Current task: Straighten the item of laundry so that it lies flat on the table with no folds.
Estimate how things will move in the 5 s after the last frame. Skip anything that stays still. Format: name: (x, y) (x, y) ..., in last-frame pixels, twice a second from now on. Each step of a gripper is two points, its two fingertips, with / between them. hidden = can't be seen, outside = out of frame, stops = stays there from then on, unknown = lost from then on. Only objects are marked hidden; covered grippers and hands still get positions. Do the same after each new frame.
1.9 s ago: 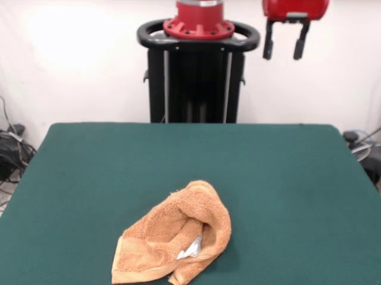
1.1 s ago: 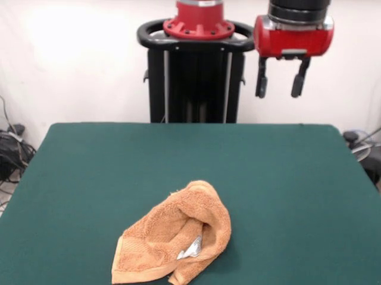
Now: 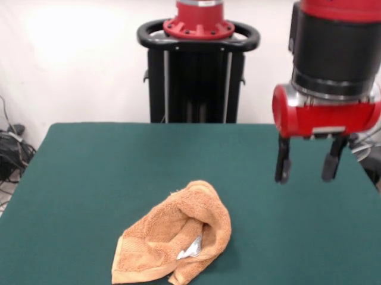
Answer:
gripper: (322, 180)/(291, 183) (313, 226)/(280, 229) (292, 255)/(259, 258) (274, 270)/(240, 275) (266, 280)/outside (238, 282)/outside (214, 280)/outside (217, 273)/(181, 282) (210, 272)/(173, 281) (187, 273)/(148, 283) (168, 275)/outside

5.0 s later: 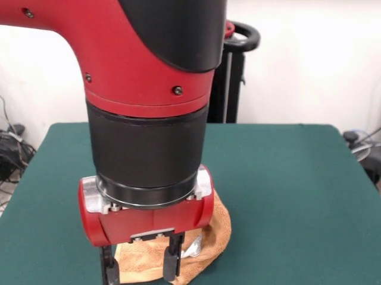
gripper: (169, 275)/outside (160, 274)/(121, 284) (150, 272)/(111, 282) (152, 271)/(115, 281) (156, 281)/outside (139, 278)/outside (124, 265)/(88, 273) (148, 249)/(116, 258) (158, 248)/(129, 256) (161, 256)/(132, 265) (153, 266)/(123, 274)

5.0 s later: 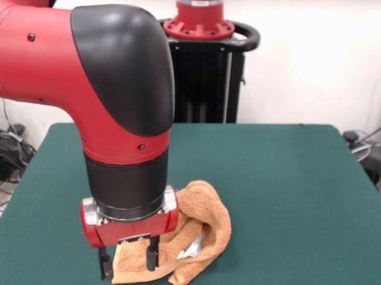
gripper: (152, 267)/(122, 275) (144, 274)/(115, 282) (138, 272)/(110, 279) (136, 272)/(109, 280) (143, 264)/(118, 271) (156, 252)/(134, 259) (155, 258)/(133, 265) (155, 262)/(133, 270) stops

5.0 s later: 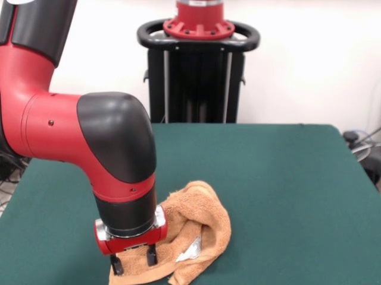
orange towel: (174, 237) (173, 239) (173, 239) (183, 231) (200, 217) (212, 202) (208, 175) (223, 128) (219, 107) (215, 132) (177, 200)
gripper: (154, 263)/(132, 271) (146, 267)/(136, 271) (140, 271)/(140, 271) (144, 259)/(144, 259) (162, 206)/(162, 206) (199, 141)/(199, 141) (227, 78)/(227, 78) (234, 14)/(234, 14) outside outside (188, 76)/(188, 76)

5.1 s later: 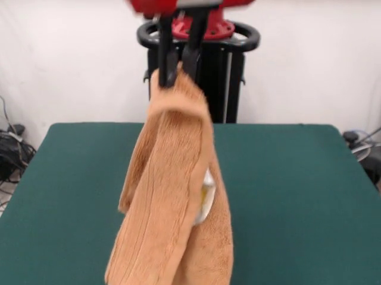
orange towel: (173, 208) (173, 243) (173, 238) (224, 203) (244, 194) (251, 204) (259, 208) (262, 213) (262, 192) (252, 141) (222, 144)
gripper: (181, 94)/(181, 94) (160, 142)/(160, 142) (183, 123)/(183, 123) (236, 83)/(236, 83) (255, 85)/(255, 85) (249, 113)/(249, 113) (242, 116)/(242, 116) (243, 128)/(243, 128) (262, 94)/(262, 94) (262, 44)/(262, 44) (224, 45)/(224, 45)

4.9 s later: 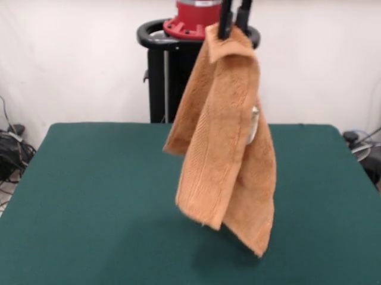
orange towel: (225, 140) (196, 181) (187, 211) (167, 218) (135, 205) (122, 203) (128, 229) (144, 239) (162, 259) (184, 261) (219, 243)
gripper: (229, 41)/(229, 41) (203, 92)/(203, 92) (192, 133)/(192, 133) (169, 127)/(169, 127) (139, 86)/(139, 86) (121, 73)/(121, 73) (152, 105)/(152, 105) (155, 117)/(155, 117) (195, 128)/(195, 128) (205, 150)/(205, 150) (241, 144)/(241, 144)

